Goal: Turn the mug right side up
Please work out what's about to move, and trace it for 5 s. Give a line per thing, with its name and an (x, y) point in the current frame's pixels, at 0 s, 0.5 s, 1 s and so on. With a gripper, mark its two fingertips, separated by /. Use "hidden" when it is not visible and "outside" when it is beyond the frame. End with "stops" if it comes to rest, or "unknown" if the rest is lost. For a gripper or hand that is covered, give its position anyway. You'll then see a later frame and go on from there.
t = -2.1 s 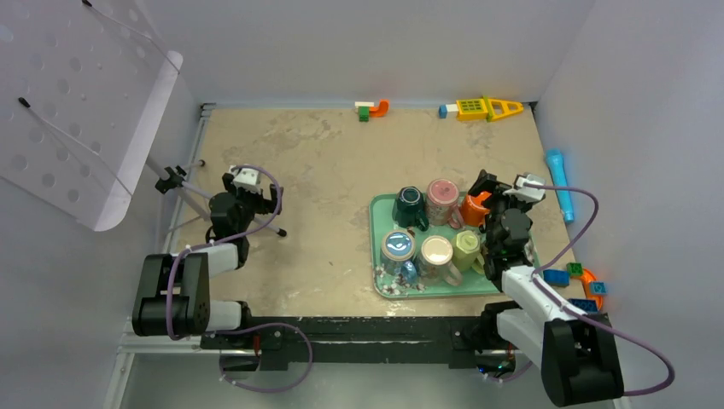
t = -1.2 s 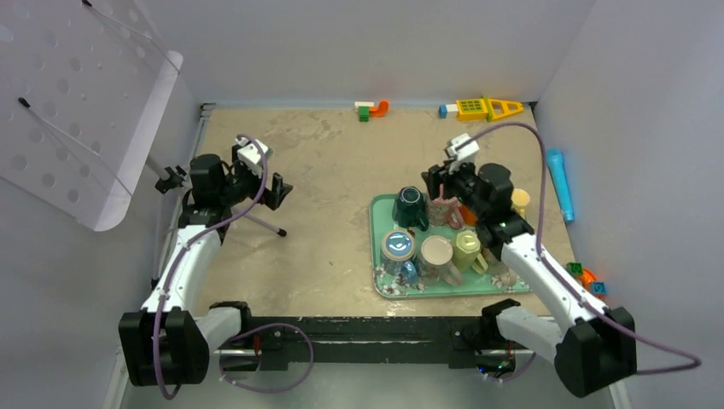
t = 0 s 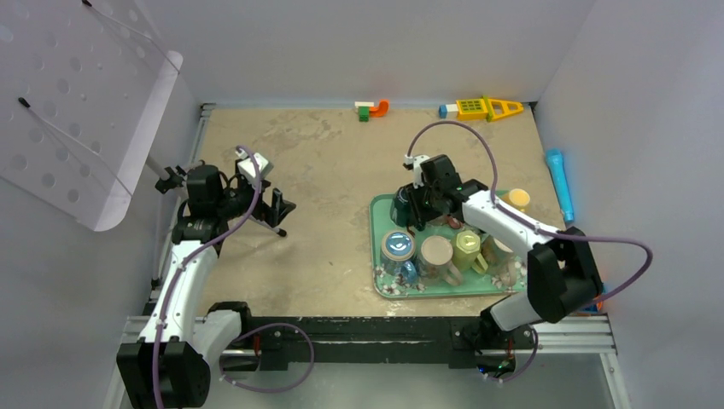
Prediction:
dark green mug: (407, 207) (403, 206) (398, 194) (384, 149) (337, 174) (319, 170) (292, 180) (288, 190) stops
blue patterned mug: (398, 252) (398, 252) (398, 252) (398, 252) (398, 252) (398, 252) (398, 252) (398, 252) (398, 251) (391, 236) (392, 219)
robot's left gripper: (271, 184)/(294, 204) (271, 183)/(294, 203) (273, 181)/(295, 202) (292, 166)/(304, 187) (317, 163)/(316, 180) (319, 162)/(319, 163) (298, 195)/(299, 196) (294, 196)/(299, 202) (290, 176)/(302, 192) (286, 182)/(298, 200) (288, 186)/(300, 204)
robot's right gripper: (411, 217)/(421, 213) (404, 215)/(412, 212) (405, 214)/(408, 213) (385, 165)/(388, 162) (339, 198)/(340, 194) (333, 197)/(350, 175) (375, 218)/(401, 202) (384, 241)/(411, 227) (380, 252)/(404, 238) (363, 221)/(380, 212) (391, 199)/(419, 184)

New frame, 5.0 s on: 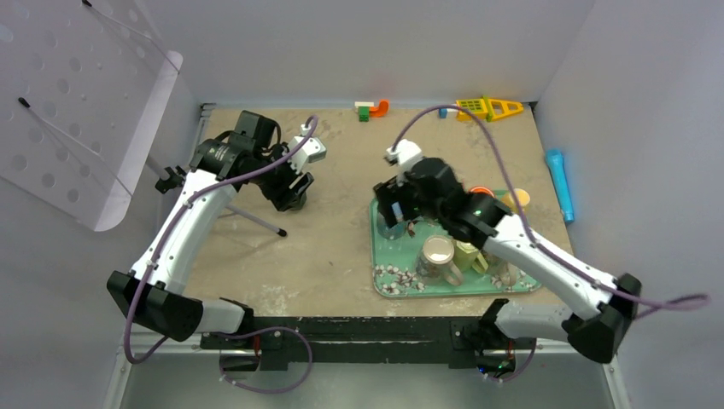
blue patterned mug: (391, 219) (395, 216) (395, 216) (395, 216) (395, 218) (388, 212) (373, 208) (357, 205) (337, 189) (335, 189) (325, 190)
robot's left gripper: (287, 186)/(300, 204) (291, 192)/(302, 210) (293, 192)/(305, 211) (294, 192)/(305, 211) (294, 192)/(306, 210) (302, 198)/(311, 217) (321, 190)/(329, 219) (346, 205)/(344, 220) (333, 197)/(334, 199) stops
robot's right gripper: (381, 206)/(408, 189) (408, 185)/(437, 187) (414, 182)/(427, 199) (409, 194)/(420, 216) (407, 202)/(408, 205) (395, 193)/(398, 195) (375, 206)/(376, 200) (371, 207)/(371, 200) (367, 151)/(388, 135) (434, 166)/(464, 178) (436, 178)/(463, 188)

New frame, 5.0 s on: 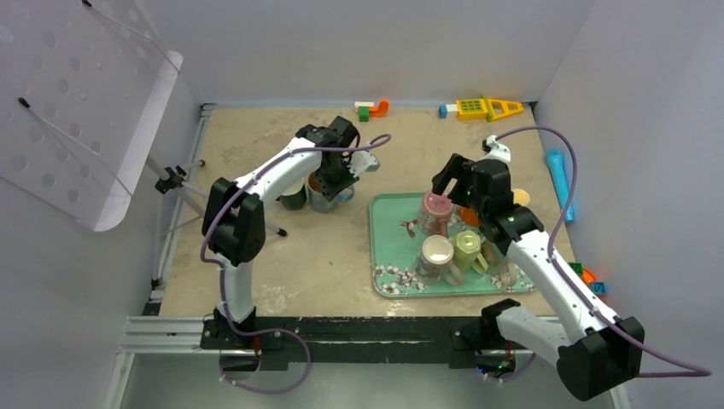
cream illustrated mug: (437, 259) (437, 259) (437, 259) (435, 258) (422, 252) (396, 240) (397, 232) (398, 228) (400, 219) (398, 190) (395, 177)
robot's left gripper: (329, 195)/(331, 200) (323, 177)/(332, 193) (302, 200)/(311, 219) (306, 200)/(314, 220) (307, 201)/(315, 220) (307, 201)/(315, 221) (308, 201)/(316, 221) (309, 202)/(317, 222) (309, 202)/(317, 222) (315, 197)/(325, 225) (336, 182)/(341, 212)
robot's right gripper: (434, 178)/(462, 188) (435, 197)/(466, 177) (442, 259)/(453, 225) (451, 260)/(460, 223) (451, 268)/(459, 237) (399, 244)/(407, 218) (392, 244)/(415, 227) (397, 249)/(424, 240) (400, 237)/(403, 236) (395, 221)/(399, 219) (371, 204)/(372, 200)

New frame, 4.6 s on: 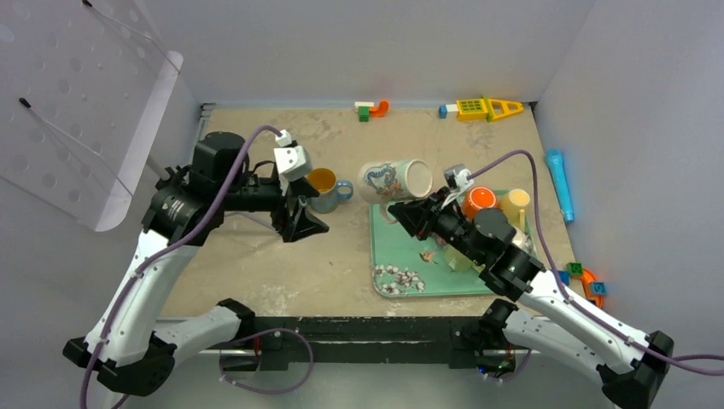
cream illustrated mug: (395, 183) (395, 175) (396, 166) (396, 150) (384, 153) (360, 165) (325, 183) (294, 210) (296, 221) (302, 223) (302, 223)
robot's left gripper: (320, 194)/(329, 226) (338, 178)/(345, 205) (328, 169)/(337, 200) (347, 178)/(348, 203) (349, 158)/(342, 184) (330, 184)/(330, 185) (311, 171)/(312, 172) (288, 223)/(289, 224) (296, 237)/(296, 238) (298, 220)/(302, 235) (293, 210)/(300, 231)
robot's right gripper: (390, 207)/(394, 204) (371, 206)/(372, 201) (379, 198)/(380, 195) (384, 184)/(383, 179) (364, 207)/(362, 203) (364, 204)/(362, 199) (356, 185)/(369, 175) (397, 184)/(427, 181) (421, 190)/(453, 194) (418, 210)/(450, 216) (399, 216)/(428, 217)

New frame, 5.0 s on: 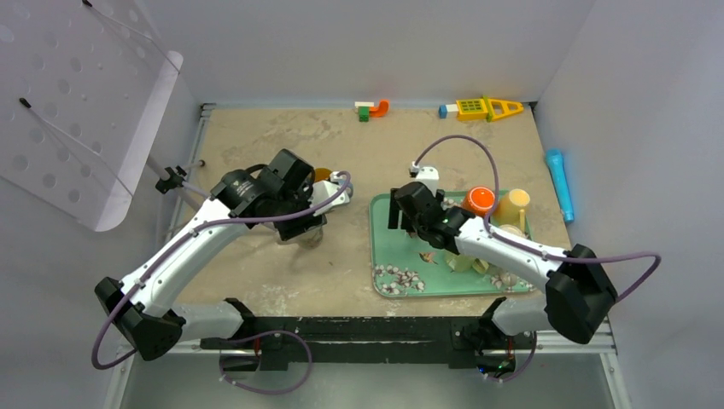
pink patterned mug: (422, 210) (420, 204) (422, 202) (422, 201) (405, 196) (384, 190) (370, 182) (346, 178) (308, 209) (275, 257) (271, 258)
robot's left gripper: (292, 210)/(300, 231) (295, 214)/(302, 235) (294, 215)/(300, 237) (294, 214)/(301, 238) (304, 196)/(318, 230) (336, 179)/(341, 218) (352, 201)/(349, 213) (345, 195)/(345, 198) (302, 231)/(303, 234) (265, 271)/(265, 274) (265, 270)/(265, 272)
robot's right gripper: (394, 215)/(423, 215) (402, 221)/(425, 225) (414, 211)/(427, 215) (418, 215)/(423, 216) (410, 188)/(415, 187) (385, 213)/(386, 206) (366, 207)/(367, 200) (353, 210)/(363, 184) (411, 175)/(445, 176) (446, 182)/(480, 192) (446, 188)/(479, 197)

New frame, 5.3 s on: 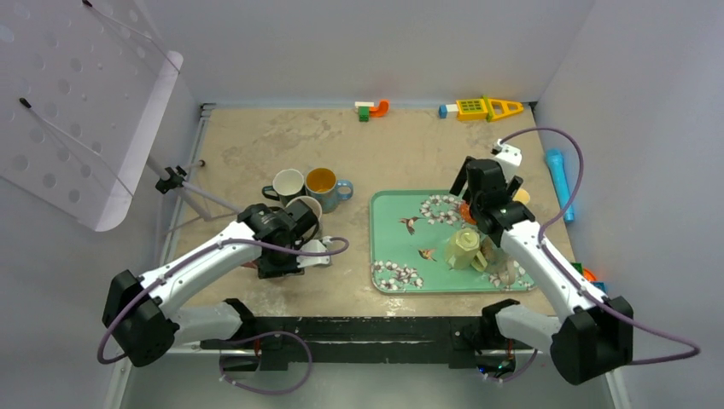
orange mug: (477, 203) (464, 205) (439, 203) (425, 203) (427, 201) (426, 202) (420, 207) (398, 211) (376, 215) (365, 212) (363, 203)
robot's left gripper: (267, 259)/(267, 275) (271, 242)/(273, 263) (269, 240)/(271, 263) (269, 240)/(271, 263) (266, 241)/(269, 265) (268, 242)/(271, 266) (270, 241)/(273, 265) (278, 217)/(287, 250) (325, 201)/(332, 245) (358, 223)/(358, 227) (358, 219)/(359, 220)
robot's right gripper: (463, 182)/(494, 195) (471, 183)/(499, 196) (437, 185)/(464, 191) (394, 176)/(423, 164) (398, 194)/(413, 178) (409, 191)/(414, 186) (412, 191)/(414, 189) (404, 164)/(407, 162) (382, 187)/(383, 183) (368, 194)/(369, 189) (441, 144)/(471, 147)

